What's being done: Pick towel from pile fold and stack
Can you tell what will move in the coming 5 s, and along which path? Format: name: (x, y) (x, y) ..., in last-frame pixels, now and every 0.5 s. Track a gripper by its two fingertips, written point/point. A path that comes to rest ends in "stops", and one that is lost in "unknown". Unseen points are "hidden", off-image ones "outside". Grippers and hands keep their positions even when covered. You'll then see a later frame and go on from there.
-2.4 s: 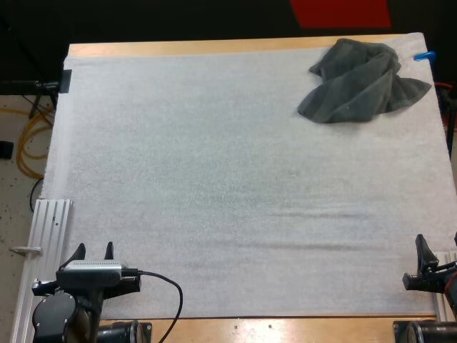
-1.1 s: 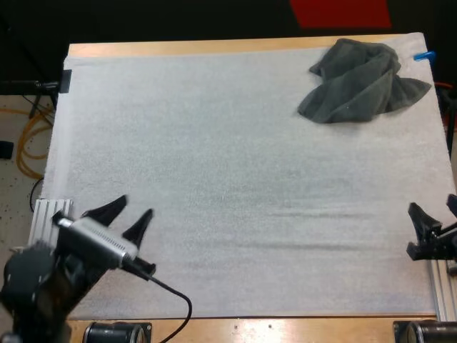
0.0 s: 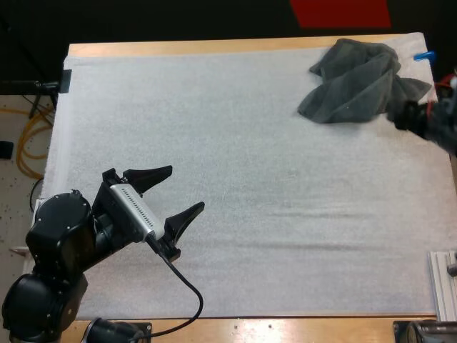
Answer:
dark gray towel: (350, 91) (350, 91) (350, 91) (357, 85) (374, 72) (335, 119) (291, 161) (237, 182) (229, 190) stops
robot's left gripper: (173, 175)/(201, 205) (173, 175)/(201, 205) (173, 175)/(201, 205) (173, 175)/(201, 205) (172, 174)/(201, 204) (165, 181)/(195, 202) (164, 206)/(194, 224) (164, 206)/(194, 224) (161, 208)/(192, 225) (159, 226)/(190, 241) (159, 227)/(190, 241)
robot's right gripper: (396, 106)/(430, 101) (373, 99)/(406, 101) (359, 101)/(383, 108) (367, 90)/(367, 91) (392, 45)/(393, 45) (346, 97)/(347, 96) (284, 146)/(285, 145) (228, 191)/(243, 171) (259, 203)/(275, 181) (234, 204)/(247, 185) (224, 201)/(232, 191)

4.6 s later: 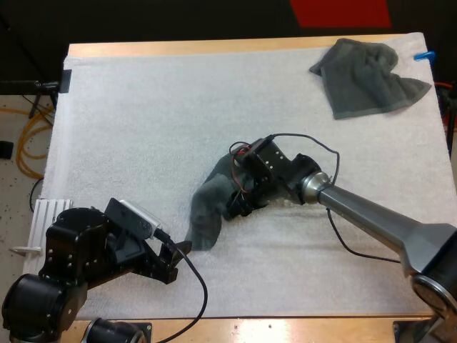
dark gray towel: (227, 191) (228, 189) (246, 178) (310, 132) (303, 180) (258, 223) (258, 223) (258, 223) (258, 223) (258, 223) (262, 213)
robot's left gripper: (159, 227)/(190, 241) (159, 227)/(190, 241) (159, 227)/(190, 241) (159, 227)/(190, 241) (159, 227)/(190, 241) (159, 226)/(190, 241) (161, 216)/(191, 232) (165, 212)/(195, 226) (168, 213)/(197, 227) stops
robot's right gripper: (234, 204)/(246, 188) (225, 198)/(229, 192) (238, 144)/(238, 144) (344, 77)/(344, 76) (256, 176)/(256, 176) (218, 241)/(219, 237) (236, 208)/(254, 177) (292, 150)/(319, 137) (295, 159)/(312, 152) (288, 154)/(304, 151) (292, 165)/(295, 164)

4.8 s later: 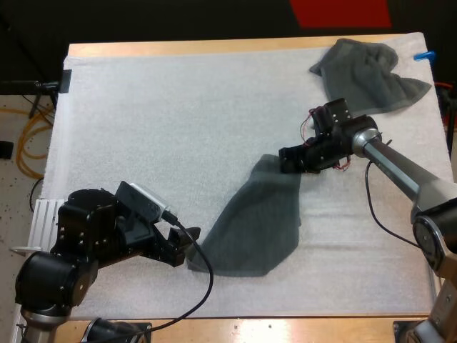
dark gray towel: (258, 223) (269, 198) (297, 175) (310, 178) (280, 215) (275, 220) stops
robot's left gripper: (169, 213)/(199, 228) (169, 213)/(199, 228) (169, 213)/(199, 228) (168, 213)/(198, 227) (158, 208)/(190, 221) (156, 200)/(189, 213) (166, 187)/(198, 200) (170, 188)/(201, 201) (170, 188)/(201, 201) (185, 188)/(213, 200) (205, 171)/(231, 177)
robot's right gripper: (287, 166)/(297, 164) (308, 130)/(309, 129) (362, 52)/(363, 51) (257, 175)/(258, 174) (220, 229)/(230, 210) (264, 175)/(287, 151) (336, 148)/(364, 137) (338, 172)/(359, 167) (341, 174)/(354, 172) (346, 179)/(346, 179) (359, 174)/(359, 173)

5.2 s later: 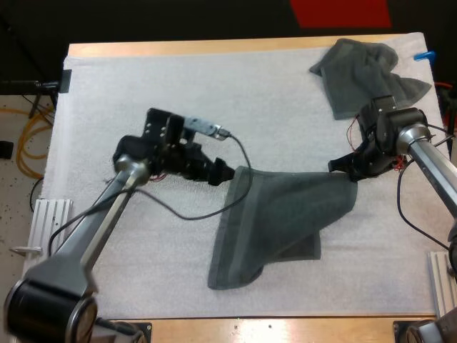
dark gray towel: (276, 221) (276, 221) (276, 221) (276, 221) (275, 216) (271, 192) (274, 193) (282, 229) (277, 238) (265, 223) (260, 210)
robot's left gripper: (214, 161)/(240, 167) (234, 167)/(260, 172) (240, 171)/(264, 173) (249, 176)/(272, 174) (258, 178)/(259, 178) (246, 136)/(247, 136) (222, 157)/(222, 157) (245, 217)/(246, 217) (233, 214)/(233, 215) (222, 161)/(223, 161) (216, 149)/(216, 149)
robot's right gripper: (359, 174)/(359, 173) (359, 174)/(359, 173) (359, 174)/(359, 173) (359, 174)/(359, 174) (357, 174)/(357, 174) (341, 141)/(341, 140) (342, 151)/(343, 151) (366, 180)/(367, 180) (346, 204)/(346, 204) (311, 160)/(311, 160) (322, 143)/(322, 143)

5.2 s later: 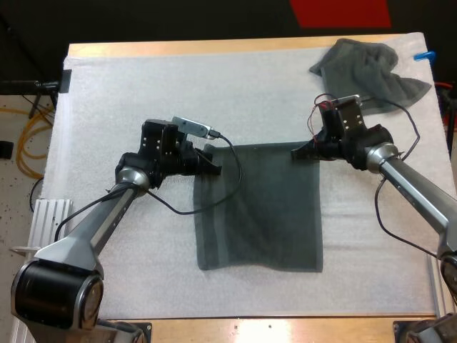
robot's left gripper: (216, 150)/(217, 150) (213, 140)/(222, 143) (197, 118)/(216, 123) (167, 149)/(188, 159) (143, 224)/(172, 236) (150, 247)/(178, 256) (151, 244)/(178, 253) (151, 242)/(179, 251) (162, 248)/(188, 250) (188, 248)/(211, 243) (205, 249)/(224, 242)
robot's right gripper: (320, 141)/(320, 141) (316, 137)/(322, 134) (310, 114)/(337, 99) (327, 154)/(356, 135) (351, 235)/(382, 222) (341, 270)/(368, 264) (314, 258)/(335, 259) (294, 252)/(314, 254) (311, 260)/(312, 260) stops

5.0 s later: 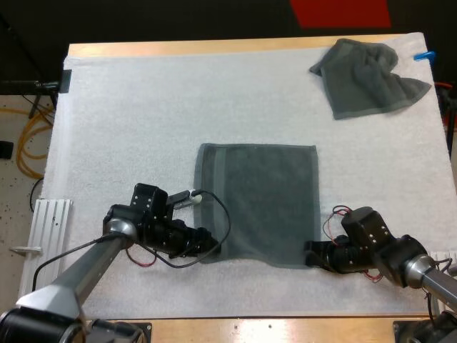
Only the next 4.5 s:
dark gray towel: (257, 205) (257, 205) (257, 205) (257, 205) (256, 204) (256, 203) (254, 197) (253, 194) stops
robot's left gripper: (205, 249)/(224, 242) (209, 254)/(226, 246) (210, 253)/(225, 245) (209, 258)/(209, 257) (200, 269)/(200, 269) (222, 220)/(222, 220) (213, 190)/(213, 189) (203, 181)/(203, 180) (201, 180)/(206, 175) (192, 147)/(204, 142)
robot's right gripper: (312, 259)/(312, 259) (312, 259)/(312, 259) (312, 259)/(312, 259) (312, 258)/(313, 258) (318, 263)/(318, 263) (314, 208)/(315, 209) (307, 178)/(308, 178) (316, 174)/(317, 174) (310, 168)/(320, 172) (299, 141)/(326, 137)

